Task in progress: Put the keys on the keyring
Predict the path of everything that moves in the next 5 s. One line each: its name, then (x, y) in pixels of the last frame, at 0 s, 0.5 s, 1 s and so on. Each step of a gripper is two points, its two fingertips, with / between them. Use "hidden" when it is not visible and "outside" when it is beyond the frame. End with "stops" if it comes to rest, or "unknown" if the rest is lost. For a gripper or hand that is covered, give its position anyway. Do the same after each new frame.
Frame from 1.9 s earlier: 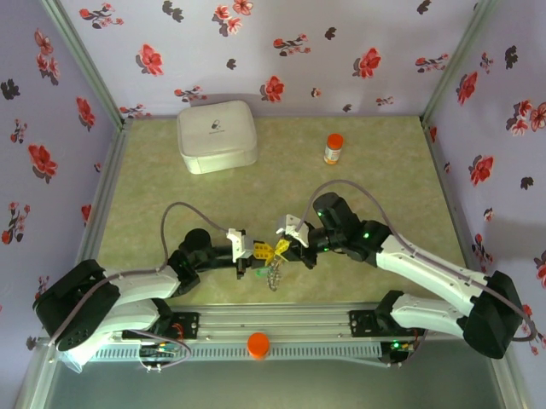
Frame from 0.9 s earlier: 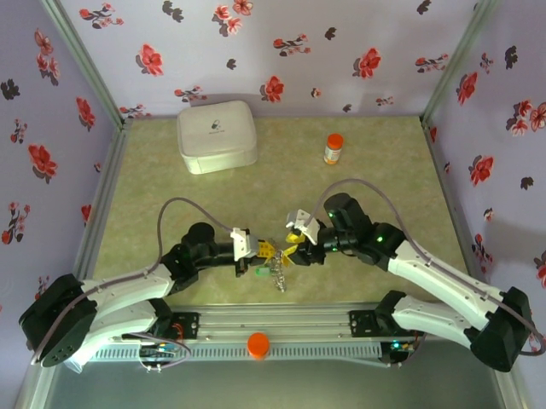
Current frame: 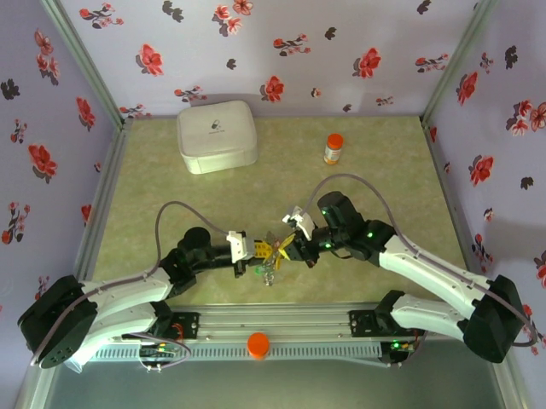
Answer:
key with yellow tag: (277, 260) (280, 259) (285, 252) (285, 254) (283, 259) (281, 263) (277, 264) (271, 257) (271, 257) (273, 258) (284, 260)
robot's right gripper: (281, 250)/(281, 250) (281, 246)/(281, 246) (285, 245)/(288, 237) (283, 251)/(286, 239) (280, 255)/(282, 246) (281, 251)/(281, 251) (279, 259)/(279, 253) (283, 253)/(284, 244) (278, 254)/(279, 248) (279, 254)/(280, 247) (278, 253)/(278, 253)

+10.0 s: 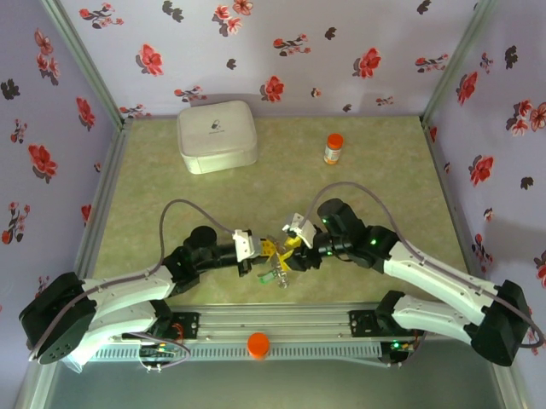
large metal keyring disc: (278, 262) (278, 263) (278, 263) (276, 264) (272, 264) (273, 265) (271, 264) (271, 263) (270, 261) stops
key with green tag: (268, 277) (268, 274) (268, 270) (267, 268) (262, 269) (262, 269) (263, 267) stops
key with yellow tag: (283, 263) (282, 264) (281, 265) (280, 266) (282, 266) (282, 267) (279, 264) (276, 263) (274, 263) (269, 259) (264, 255)
robot's right gripper: (282, 258)/(286, 246) (282, 249)/(282, 249) (278, 255)/(282, 244) (283, 253)/(286, 241) (279, 256)/(280, 247) (279, 252)/(279, 252) (276, 251)/(276, 251) (281, 254)/(284, 242) (277, 254)/(279, 246) (277, 250)/(277, 250) (273, 250)/(276, 242)

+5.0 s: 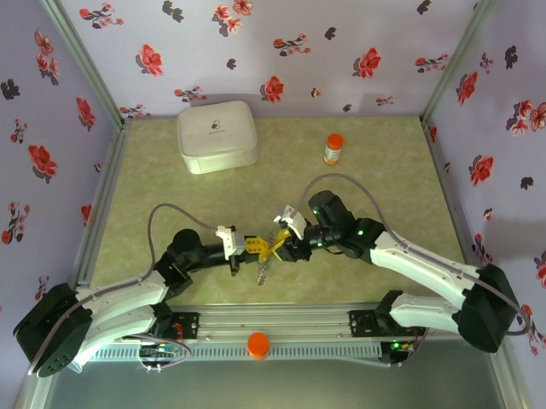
large metal keyring disc: (266, 259) (265, 251) (270, 251) (271, 249) (272, 253) (271, 255) (270, 255) (273, 251) (276, 246) (273, 242) (271, 239)
key with green tag: (260, 263) (259, 256) (266, 257) (266, 257) (266, 259) (266, 259) (266, 261) (266, 263) (265, 265) (267, 260) (269, 255)
key with yellow tag: (264, 255) (263, 245) (266, 246) (267, 248) (272, 249) (273, 245) (274, 245) hidden hidden hidden hidden
robot's left gripper: (269, 246)/(269, 246) (267, 236)/(267, 236) (267, 234)/(267, 234) (266, 233)/(266, 233) (266, 235)/(266, 235) (266, 237)/(266, 237) (266, 238)/(266, 238) (265, 240)/(265, 240) (251, 226)/(260, 246) (206, 207)/(226, 217) (204, 209)/(224, 218)
robot's right gripper: (273, 250)/(276, 242) (276, 248)/(283, 235) (266, 245)/(278, 230) (266, 247)/(278, 233) (270, 246)/(280, 234) (271, 243)/(277, 234) (272, 242)/(277, 237) (273, 242)/(273, 242) (279, 230)/(280, 230) (272, 230)/(272, 230) (272, 224)/(272, 224)

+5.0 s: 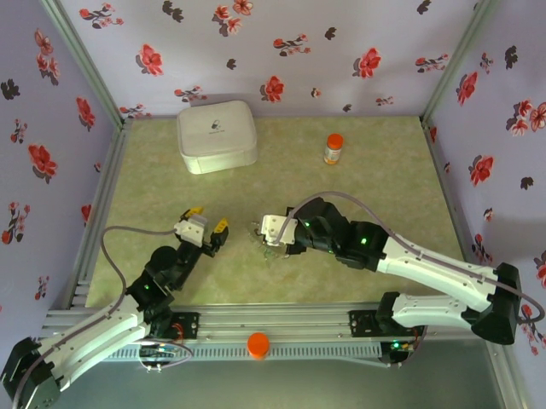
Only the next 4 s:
large metal keyring disc: (271, 239) (235, 231) (247, 224) (270, 232) (277, 232) (282, 233) stops
key with green tag: (269, 255) (237, 256) (224, 219) (242, 218) (247, 221) stops
key with black tag: (258, 231) hidden (253, 200) (261, 203) (264, 207) stops
robot's left gripper: (204, 209)/(224, 218) (167, 209)/(190, 208) (163, 213)/(186, 210) (169, 214)/(192, 213) (167, 214)/(191, 213) (153, 206)/(177, 203) (134, 204)/(158, 198) (150, 200)/(173, 197) (144, 191)/(174, 187)
robot's right gripper: (272, 224)/(272, 224) (240, 209)/(240, 209) (274, 222)/(274, 222) (302, 232)/(302, 232) (317, 241)/(321, 233) (317, 225)/(333, 214) (365, 200)/(388, 200) (366, 189)/(386, 189) (368, 188)/(389, 191)

